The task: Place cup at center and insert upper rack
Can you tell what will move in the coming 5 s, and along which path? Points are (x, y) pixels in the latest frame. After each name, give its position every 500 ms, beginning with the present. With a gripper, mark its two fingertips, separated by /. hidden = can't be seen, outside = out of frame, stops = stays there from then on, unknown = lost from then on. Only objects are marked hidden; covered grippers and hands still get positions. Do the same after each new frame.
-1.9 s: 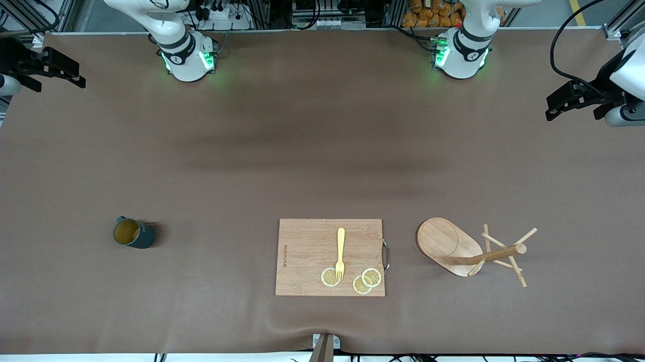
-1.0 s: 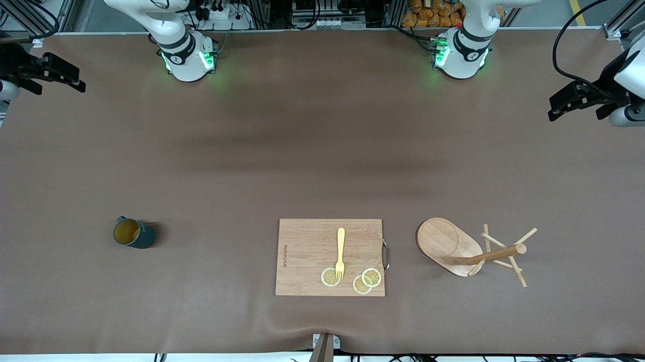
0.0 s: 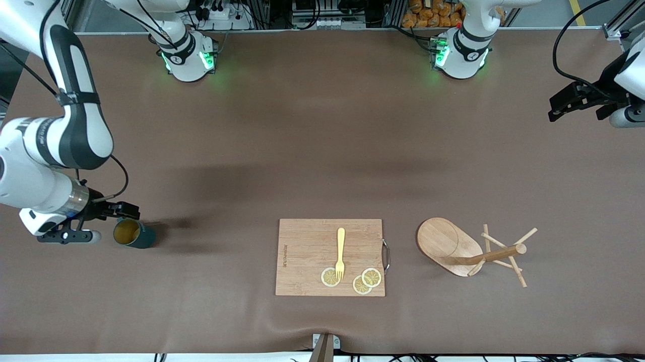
teal mug: (134, 232) (134, 232) (134, 232) (137, 233) (139, 233) hidden hidden hidden (326, 127) (329, 127) (331, 128)
robot's left gripper: (551, 118)/(595, 117) (550, 120)/(594, 118) (549, 121)/(593, 119) (548, 122)/(592, 120) (548, 123)/(591, 121) (548, 123)/(591, 121) (549, 124)/(592, 121) (551, 126)/(594, 123) (553, 126)/(595, 123) (553, 129)/(596, 126) (552, 140)/(594, 138)
robot's right gripper: (105, 217)/(136, 217) (118, 231)/(147, 231) (125, 235)/(151, 233) (138, 235)/(145, 234) (140, 234)/(141, 233) (170, 227)/(171, 226) (236, 199)/(237, 198) (304, 154)/(305, 154) (338, 121)/(339, 120) (342, 120)/(343, 120) (343, 124)/(344, 124)

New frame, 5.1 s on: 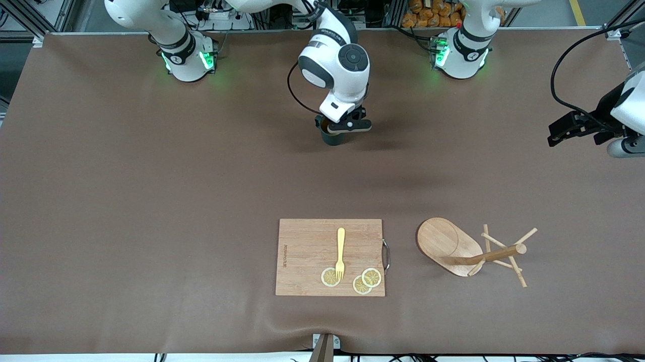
robot's left gripper: (551, 143)/(594, 141) (549, 147)/(592, 145) (545, 144)/(588, 143) (504, 122)/(546, 115) (439, 105)/(476, 91) (376, 91)/(406, 70) (328, 104)/(347, 81) (304, 112)/(320, 92) (308, 122)/(321, 102) (310, 123)/(321, 103) (314, 127)/(324, 108)
robot's right gripper: (343, 125)/(344, 125) (343, 127)/(345, 127) (337, 127)/(350, 126) (327, 125)/(354, 123) (242, 138)/(278, 135) (119, 118)/(160, 116) (28, 113)/(72, 112) (2, 109)/(49, 110) (20, 110)/(63, 110) (33, 112)/(74, 112) (32, 112)/(74, 111)

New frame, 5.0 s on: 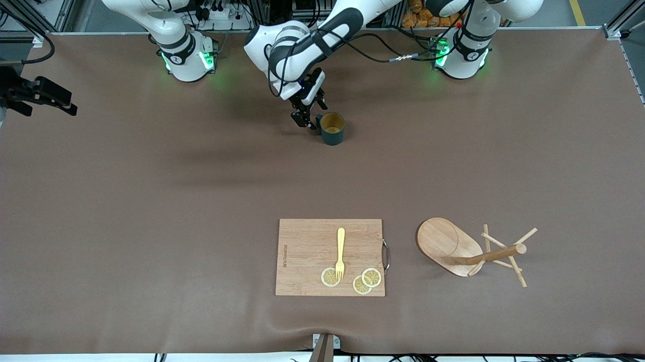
teal mug: (332, 129) (332, 129) (332, 129) (332, 129) (332, 129) (329, 129) (329, 129) (341, 128) (352, 126) (372, 139) (397, 162)
robot's left gripper: (314, 127)/(324, 108) (313, 125)/(323, 109) (313, 126)/(322, 112) (314, 126)/(322, 113) (315, 127)/(323, 115) (317, 125)/(320, 120) (309, 125)/(312, 120) (306, 111)/(308, 106) (327, 112)/(330, 106) (355, 131)/(357, 124) (393, 156)/(395, 148)
robot's right gripper: (32, 112)/(74, 111) (32, 112)/(74, 111) (32, 112)/(74, 111) (29, 110)/(71, 109) (26, 108)/(69, 108) (30, 104)/(72, 104) (31, 104)/(72, 104) (31, 104)/(73, 104) (31, 104)/(73, 103) (32, 103)/(74, 103) (43, 99)/(83, 99)

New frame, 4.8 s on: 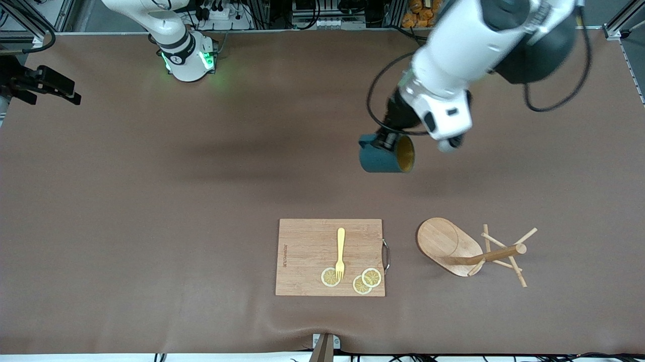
teal mug: (386, 154) (409, 172) (428, 185) (440, 191) (455, 204) (463, 214) (471, 219) (470, 223) (470, 226) (474, 231) (476, 234)
robot's left gripper: (375, 145)/(377, 138) (403, 162)/(406, 155) (428, 176)/(431, 169) (444, 180)/(447, 173) (464, 195)/(465, 189) (474, 206)/(473, 200) (487, 211)/(486, 204) (484, 213)/(482, 206) (483, 219)/(482, 213) (486, 224)/(484, 218) (494, 229)/(491, 222)

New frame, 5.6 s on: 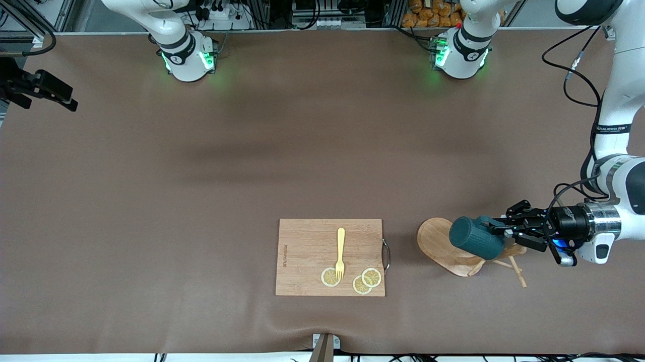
robot's left gripper: (493, 231)/(490, 224) (499, 234)/(496, 227) (499, 234)/(496, 228) (505, 243)/(495, 223) (522, 248)/(505, 218) (541, 235)/(525, 206) (545, 209)/(540, 185) (522, 176)/(545, 161) (541, 159)/(579, 153) (554, 149)/(596, 144) (560, 146)/(601, 141)

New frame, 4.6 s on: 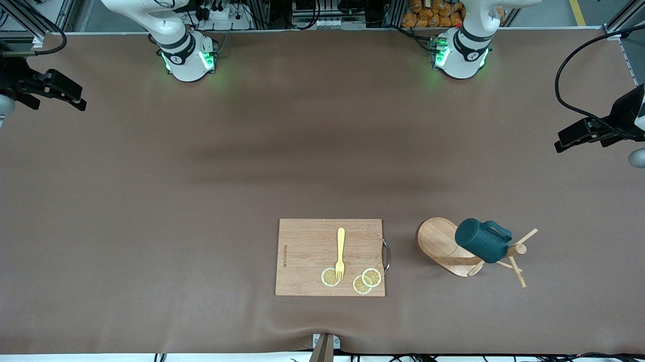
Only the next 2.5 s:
robot's left gripper: (558, 149)/(599, 143) (561, 145)/(602, 140) (564, 138)/(605, 133) (569, 131)/(610, 126) (568, 132)/(608, 127) (564, 128)/(605, 125)

